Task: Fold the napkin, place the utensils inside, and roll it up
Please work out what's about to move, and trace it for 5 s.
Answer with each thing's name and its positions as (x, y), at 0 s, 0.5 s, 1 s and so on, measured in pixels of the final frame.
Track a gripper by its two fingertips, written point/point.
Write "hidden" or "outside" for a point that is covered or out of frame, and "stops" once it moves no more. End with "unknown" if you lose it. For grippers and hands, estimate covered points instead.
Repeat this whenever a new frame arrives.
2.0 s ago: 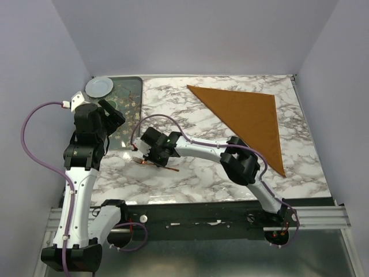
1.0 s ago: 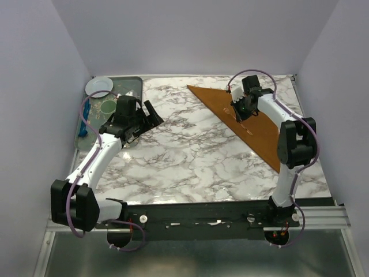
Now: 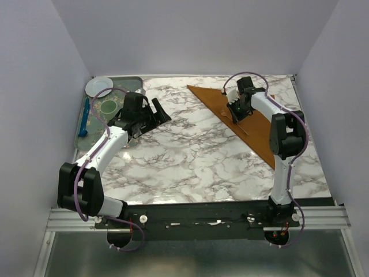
brown cloth napkin: (248, 119) (248, 119) (248, 119) (248, 119) (248, 119) (248, 119) (248, 119) (248, 119) (244, 117) (230, 115) (233, 116)
copper fork: (235, 123) (234, 124) (234, 124) (234, 125) (234, 125) (234, 125) (234, 125) (234, 125) (229, 124) (219, 125) (219, 125)
robot's left gripper: (156, 126)/(170, 119) (157, 125)/(171, 118) (158, 124)/(172, 117) (171, 112)/(182, 104) (182, 101)/(187, 95) (187, 97)/(191, 92) (187, 91)/(189, 87) (187, 90)/(187, 90) (179, 93)/(179, 93) (161, 104)/(161, 104) (196, 99)/(196, 99)
robot's right gripper: (234, 122)/(234, 122) (234, 124)/(234, 124) (233, 123)/(234, 122) (235, 110)/(241, 109) (236, 120)/(243, 120) (236, 121)/(243, 121) (238, 117)/(245, 117) (240, 114)/(247, 114) (239, 119)/(246, 119) (239, 126)/(246, 127) (251, 123)/(259, 125)

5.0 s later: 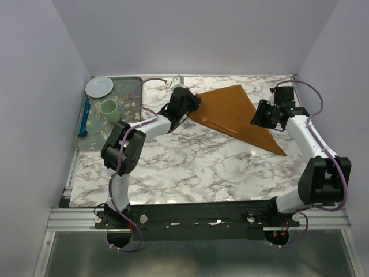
robot's left gripper: (198, 99)/(198, 99) (221, 110)/(221, 110) (225, 116)/(225, 116) (226, 122)/(226, 122) (231, 120)/(231, 120) (230, 126)/(238, 125) (222, 114)/(231, 111) (203, 123)/(212, 120) (200, 123)/(208, 120) (196, 124)/(207, 120) (195, 126)/(205, 121)
robot's right gripper: (251, 123)/(259, 125) (254, 123)/(262, 125) (254, 124)/(262, 127) (254, 125)/(261, 127) (253, 125)/(261, 127) (253, 126)/(261, 129) (275, 138)/(279, 145) (281, 151)/(284, 160) (282, 151)/(285, 158) (286, 146)/(286, 146) (256, 113)/(256, 113)

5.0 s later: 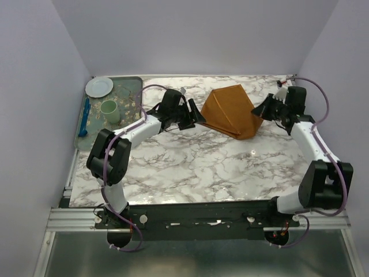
robot's left gripper: (195, 125)/(205, 120) (192, 125)/(202, 119) (191, 123)/(200, 118) (190, 123)/(199, 118) (189, 123)/(198, 117) (195, 118)/(202, 112) (211, 115)/(215, 112) (207, 120)/(209, 118) (205, 118)/(208, 116) (207, 111)/(210, 109) (204, 117)/(207, 115)
robot's right gripper: (252, 111)/(252, 111) (218, 109)/(218, 109) (212, 108)/(212, 108) (209, 110)/(209, 110) (205, 111)/(205, 111) (206, 109)/(211, 110) (227, 120)/(238, 123) (225, 127)/(235, 132) (238, 113)/(248, 120) (247, 105)/(248, 107) (246, 110)/(247, 110)

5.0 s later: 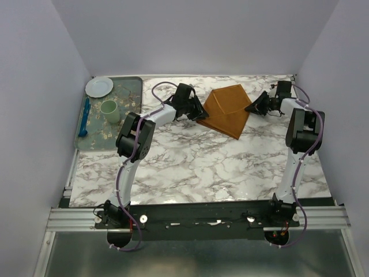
robot's left gripper: (204, 117)/(207, 115) (202, 115)/(205, 114) (192, 119)/(200, 115) (170, 135)/(178, 130) (166, 136)/(174, 130) (175, 138)/(181, 130) (184, 136)/(191, 125) (197, 133)/(202, 122) (206, 131)/(210, 121) (210, 128)/(214, 121) (211, 126)/(211, 126)
robot's right gripper: (246, 109)/(246, 110) (248, 106)/(251, 110) (249, 96)/(264, 95) (225, 134)/(233, 124) (219, 136)/(223, 127) (224, 134)/(227, 127) (225, 132)/(226, 130) (225, 131)/(225, 131) (227, 126)/(227, 126) stops

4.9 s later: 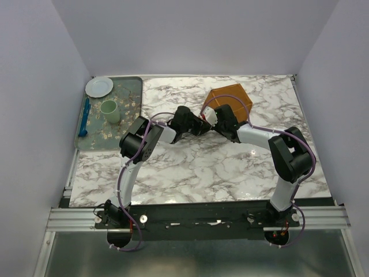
brown cloth napkin: (226, 110) (226, 110) (226, 110) (226, 110) (226, 110) (226, 110) (224, 112) (220, 119) (215, 129) (214, 134) (215, 134)
robot's left gripper: (211, 127)/(211, 125) (211, 126)/(211, 126) (211, 126)/(211, 126) (212, 124)/(212, 124) (212, 123)/(212, 123) (211, 123)/(211, 123) (195, 123)/(198, 115) (178, 131)/(185, 122) (175, 144)/(183, 135) (179, 141)/(189, 131) (183, 136)/(188, 131)
robot's right gripper: (226, 128)/(226, 128) (225, 131)/(227, 129) (223, 134)/(227, 127) (222, 132)/(227, 124) (221, 128)/(226, 121) (223, 125)/(223, 124) (219, 127)/(219, 127) (213, 134)/(213, 134) (201, 146)/(201, 146) (200, 149)/(200, 149) (200, 149)/(200, 149)

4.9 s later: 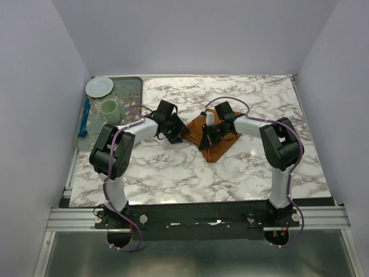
robot's left gripper: (182, 139)/(190, 132) (186, 129)/(186, 129) (177, 138)/(187, 132) (188, 139)/(200, 131) (193, 139)/(198, 135) (194, 139)/(194, 139) (194, 141)/(194, 141) (192, 141)/(192, 141) (183, 136)/(191, 132) (187, 140)/(187, 140) (193, 143)/(193, 143)

